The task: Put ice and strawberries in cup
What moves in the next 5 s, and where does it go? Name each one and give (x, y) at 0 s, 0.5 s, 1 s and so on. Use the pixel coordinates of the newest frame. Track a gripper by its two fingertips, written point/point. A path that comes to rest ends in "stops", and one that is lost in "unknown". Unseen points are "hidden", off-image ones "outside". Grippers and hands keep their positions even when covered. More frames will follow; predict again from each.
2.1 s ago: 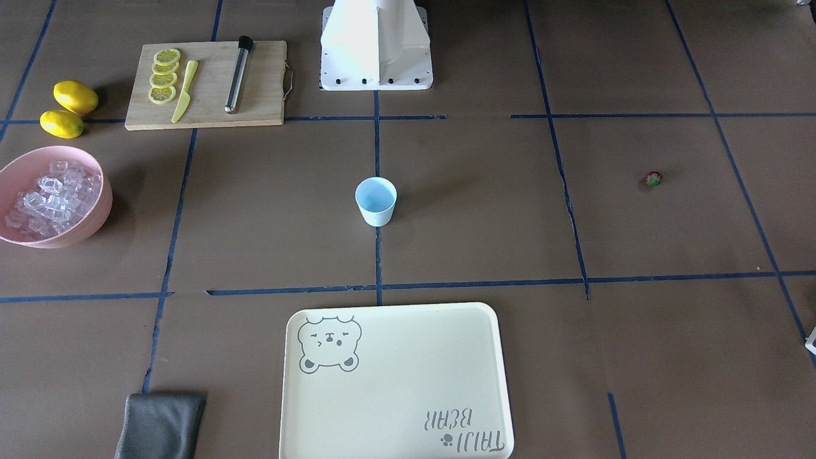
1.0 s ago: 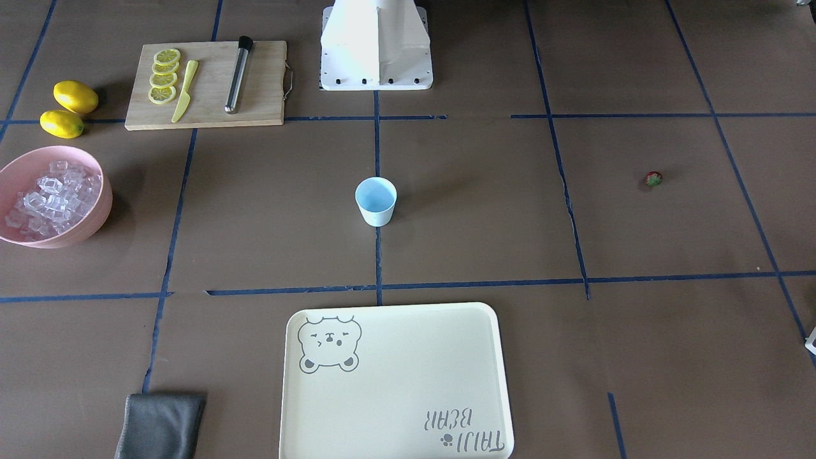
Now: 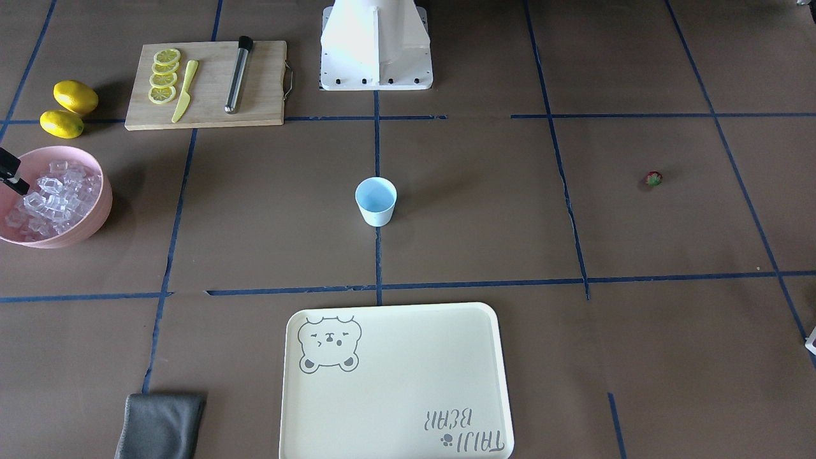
clear ice cube: (51, 184) (51, 184) (51, 184) (51, 183) (51, 181) (51, 179) (78, 180) (135, 183) (192, 186) (260, 185) (329, 184)
robot's right gripper: (26, 192)/outside (54, 184)/(8, 191) (66, 182)/(22, 188) (70, 181)/(28, 186) (72, 180)/(35, 185) (63, 183)/(49, 185) (56, 171)/(41, 174) (77, 174)/(62, 177) (202, 185)/(185, 188) (343, 178)/(327, 179) (397, 182)/(382, 182)

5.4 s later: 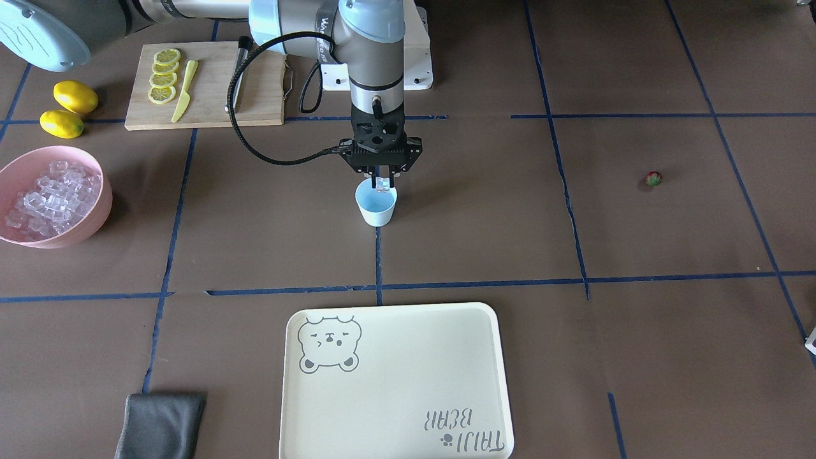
clear ice cube: (383, 184) (379, 200) hidden hidden hidden hidden hidden hidden hidden hidden hidden
robot's right gripper: (390, 185)/(376, 186) (386, 187)/(371, 188) (401, 183)/(353, 184) (345, 187)/(288, 192) (157, 186)/(89, 203) (40, 183)/outside (8, 176)/outside (15, 172)/outside (43, 177)/outside (47, 184)/outside (50, 186)/(2, 206)

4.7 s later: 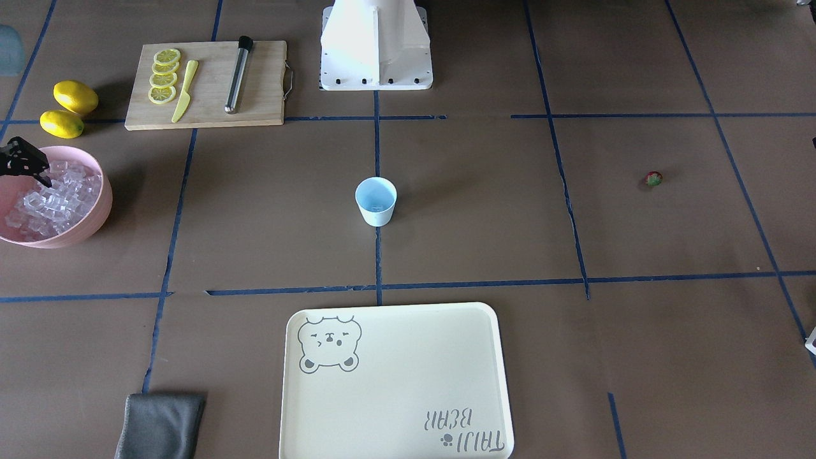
clear ice cube: (34, 200) (34, 200) (34, 200) (34, 200) (32, 200) (15, 200) (9, 201) (50, 206) (90, 210) (194, 198) (324, 179)
robot's right gripper: (48, 184)/outside (52, 187)/(5, 206) (54, 188)/(9, 206) (49, 193)/(19, 206) (43, 197)/(29, 203) (34, 196)/(19, 202) outside outside (77, 208)/(60, 214) (231, 202)/(215, 206) (340, 175)/(326, 177)

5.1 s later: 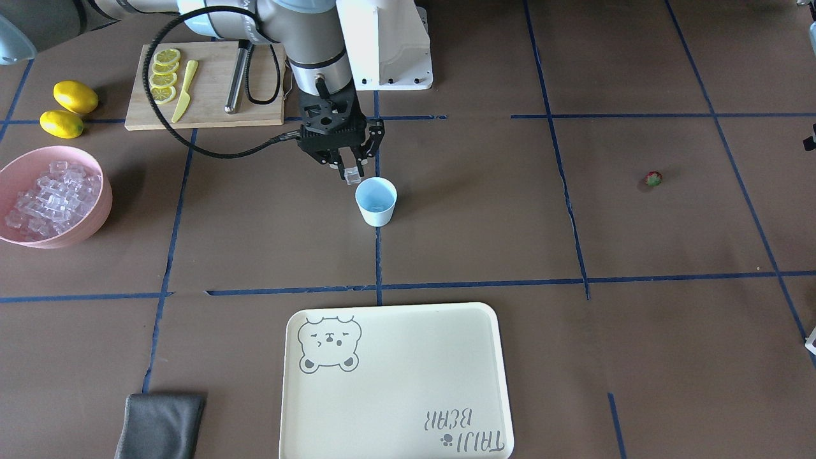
clear ice cube: (353, 175) (359, 185) (365, 195) (371, 205) hidden hidden hidden hidden hidden hidden hidden
robot's right gripper: (359, 175)/(344, 177) (383, 184)/(369, 185) (381, 186)/(367, 187) (389, 184)/(363, 186) (399, 179)/(352, 183) (377, 186)/(328, 192) (277, 184)/(223, 198) (149, 190)/(92, 214) (69, 180)/(12, 207) (52, 176)/outside (51, 184)/outside

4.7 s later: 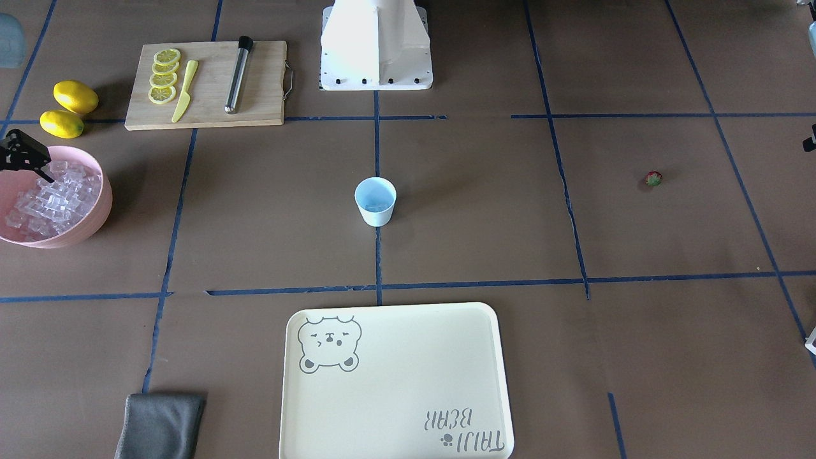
clear ice cube: (55, 204) (55, 204) (55, 204) (55, 204) (55, 204) (55, 204) (55, 204) (52, 203) (47, 202) (41, 201) (30, 195)
robot's right gripper: (50, 180)/outside (54, 185)/(0, 207) (67, 200)/(16, 221) (73, 199)/(23, 218) (78, 196)/(28, 215) (77, 193)/(28, 212) (79, 192)/(33, 210) (71, 199)/(46, 209) (67, 201)/(50, 207) (48, 198)/(30, 205) (41, 193)/(21, 200)

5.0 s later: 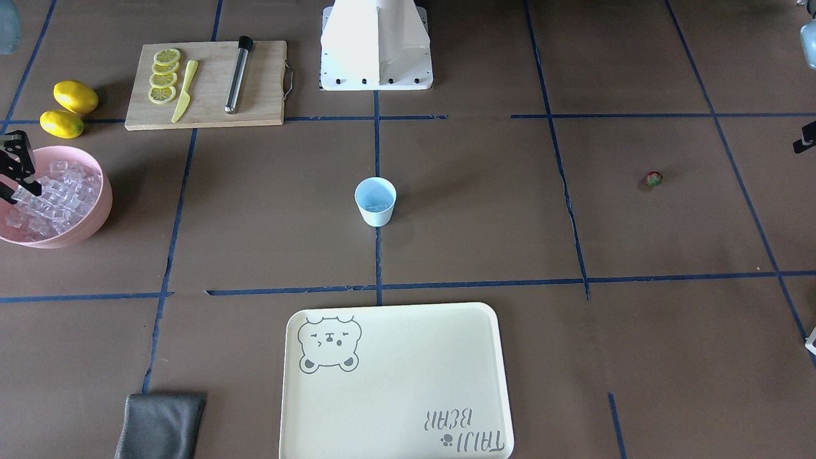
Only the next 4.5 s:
clear ice cube: (24, 195) (150, 193) (248, 187) (342, 182) (375, 187) (380, 196) (379, 199) stops
robot's left gripper: outside/(797, 149) outside/(797, 149) outside/(798, 150) outside/(797, 150) outside/(796, 150) outside/(796, 150) outside/(796, 150) outside/(796, 150) outside/(798, 161) outside/(801, 171)
robot's right gripper: (39, 193)/(19, 200) (154, 192)/(134, 198) (310, 183)/(292, 186) (379, 180)/(362, 182) (383, 181)/(367, 183) (390, 180)/(359, 183) (395, 182)/(346, 186) (333, 215)/(277, 222) (161, 248)/(95, 267) outside

